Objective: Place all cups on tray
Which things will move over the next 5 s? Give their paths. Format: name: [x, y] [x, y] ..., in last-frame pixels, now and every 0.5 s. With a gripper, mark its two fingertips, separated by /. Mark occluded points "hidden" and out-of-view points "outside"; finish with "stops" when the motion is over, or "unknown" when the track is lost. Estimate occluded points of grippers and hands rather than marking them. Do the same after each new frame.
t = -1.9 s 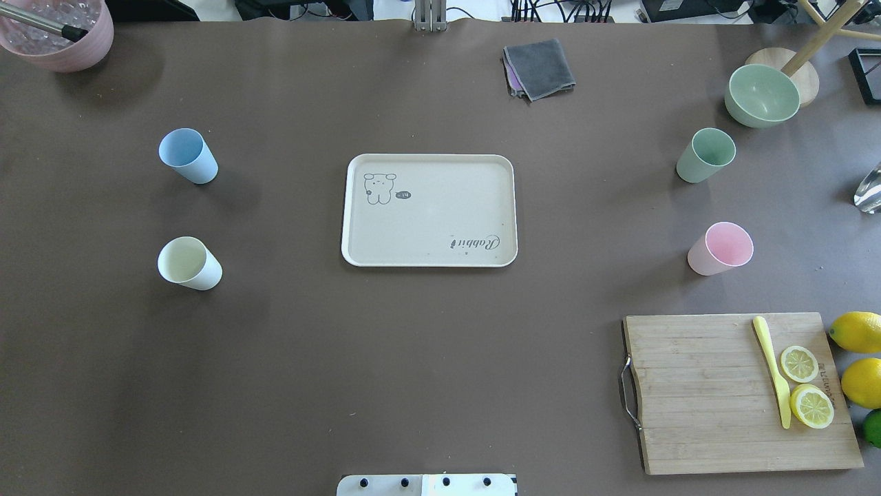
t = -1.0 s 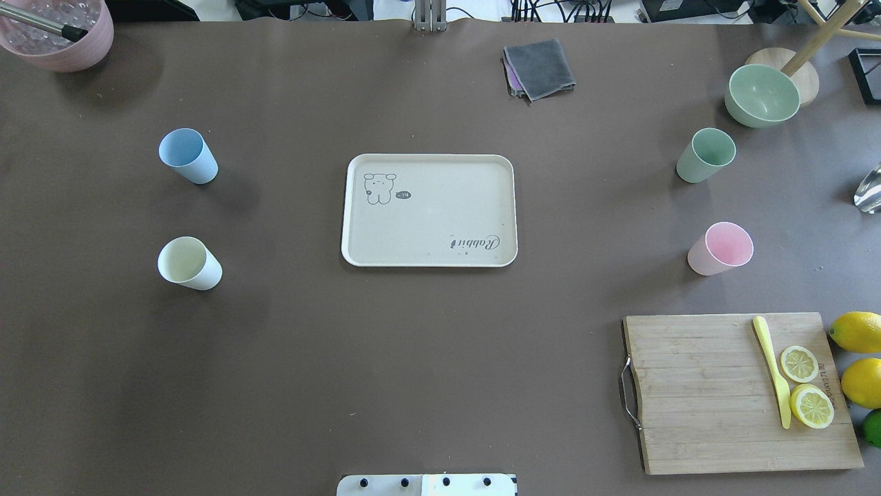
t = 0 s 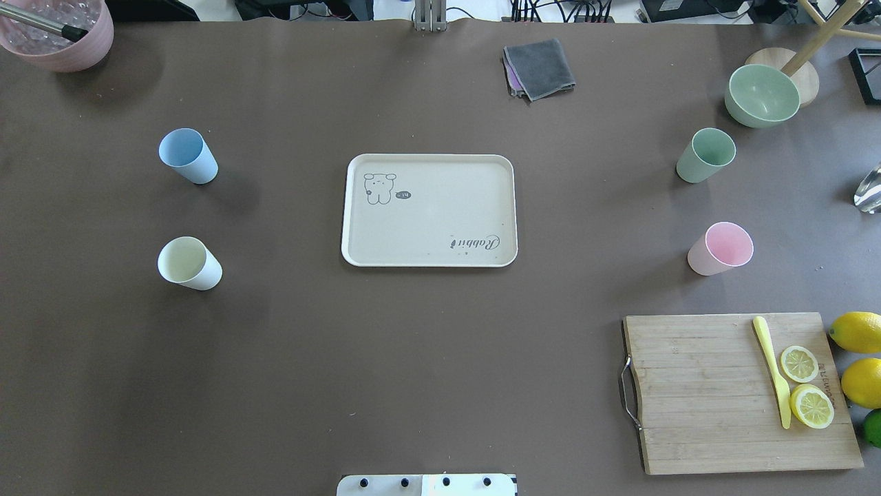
blue cup: [189, 156] [189, 156] [189, 156] [189, 156] [189, 156] [189, 156] [189, 156] [189, 156] [212, 147] [286, 158] [353, 200]
robot's left gripper: outside outside outside outside outside [55, 107]/[101, 111] [130, 134]/[171, 137] [161, 154]/[187, 158] [197, 144]/[198, 144] [271, 160]/[273, 160] [347, 201]/[348, 201]
robot's right gripper: outside outside outside outside outside [809, 142]/[868, 138] [793, 150]/[851, 146] [792, 150]/[850, 147] [791, 154]/[849, 151] [779, 160]/[836, 160] [765, 168]/[822, 171]

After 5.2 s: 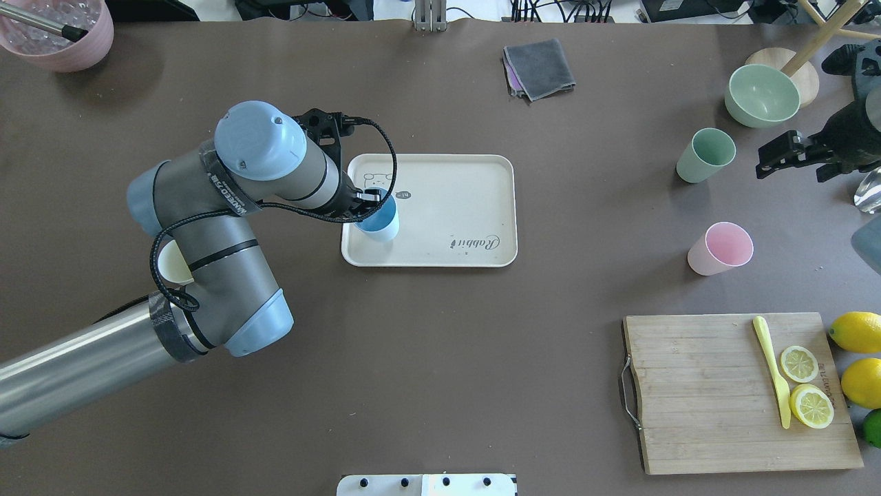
pink cup: [720, 248] [720, 248] [720, 248] [716, 245] [700, 234] [666, 214] [588, 194] [522, 193] [483, 200] [479, 205] [482, 210]
robot's left gripper: [356, 214]/[358, 213] [349, 211]/[372, 210] [282, 146]/[337, 149] [255, 129]/[310, 134] [246, 126]/[302, 131] [183, 136]/[238, 146] [122, 181]/[176, 192] [92, 212]/[144, 223] [92, 217]/[143, 227] [95, 219]/[147, 229] [121, 242]/[172, 248]
robot's right gripper: [760, 173]/[816, 176] [747, 189]/[803, 192] [738, 232]/[792, 233] [730, 252]/[770, 252] [729, 246]/[741, 246] [688, 217]/[690, 217] [607, 189]/[609, 189] [529, 201]/[531, 201] [498, 201]/[500, 202] [480, 195]/[510, 203] [494, 156]/[548, 170]

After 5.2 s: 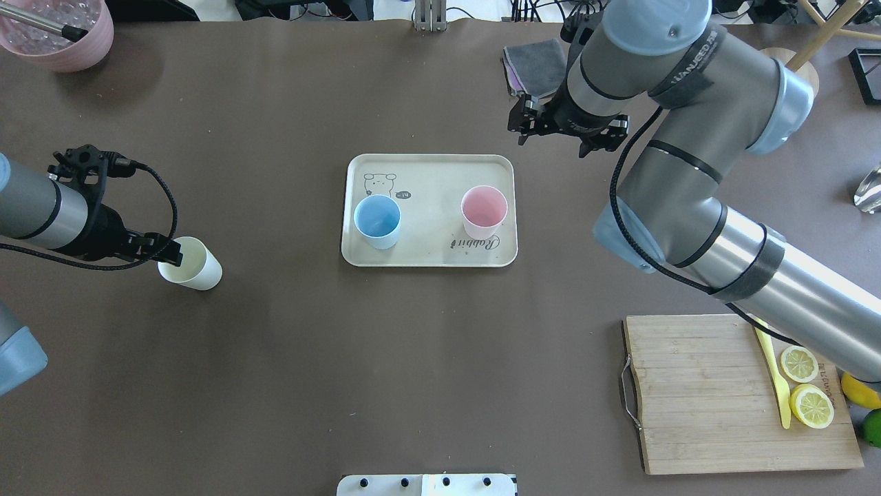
cream cup: [190, 263] [191, 263] [217, 248] [280, 209] [337, 173] [367, 157] stops
green cup: hidden hidden [706, 154] [706, 154] [706, 154] [706, 154] [706, 154] [706, 154] [706, 155] [673, 138] [585, 149]
robot's left gripper: [132, 253]/[180, 258] [164, 263]/[174, 264] [185, 251]/[186, 251] [257, 206]/[258, 206] [323, 162]/[324, 162] [352, 149]/[358, 149] [331, 130]/[379, 134] [259, 90]/[311, 96] [245, 83]/[298, 90] [200, 65]/[252, 75] [87, 44]/[136, 64]
robot's right gripper: [521, 140]/[576, 152] [625, 95]/[682, 98] [721, 79]/[776, 76] [742, 101]/[793, 98] [735, 114]/[784, 110] [732, 121]/[782, 117] [729, 130]/[778, 128] [708, 148]/[755, 148] [721, 161]/[739, 160] [689, 136]/[691, 136] [571, 137]/[573, 138]

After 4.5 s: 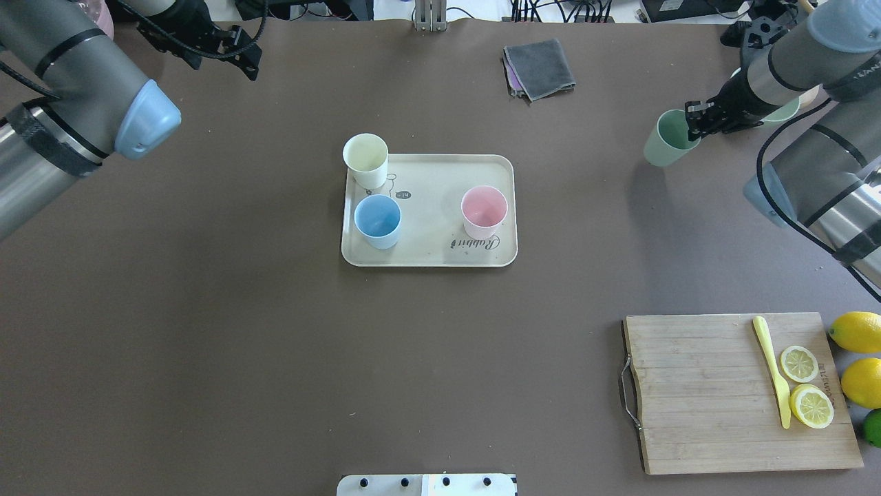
green cup: [673, 138] [585, 149] [498, 159] [474, 168] stops
robot's left gripper: [200, 65]/[252, 75] [87, 44]/[136, 64] [36, 42]/[84, 65] [31, 47]/[80, 70] [31, 49]/[79, 72] [27, 48]/[75, 70] outside outside outside outside outside
robot's right gripper: [689, 136]/[691, 136] [571, 137]/[573, 138] [508, 157]/[509, 158] [493, 170]/[495, 170] [484, 158]/[511, 164] [488, 131]/[537, 142] [644, 92]/[694, 94] [843, 97]/outside outside outside outside

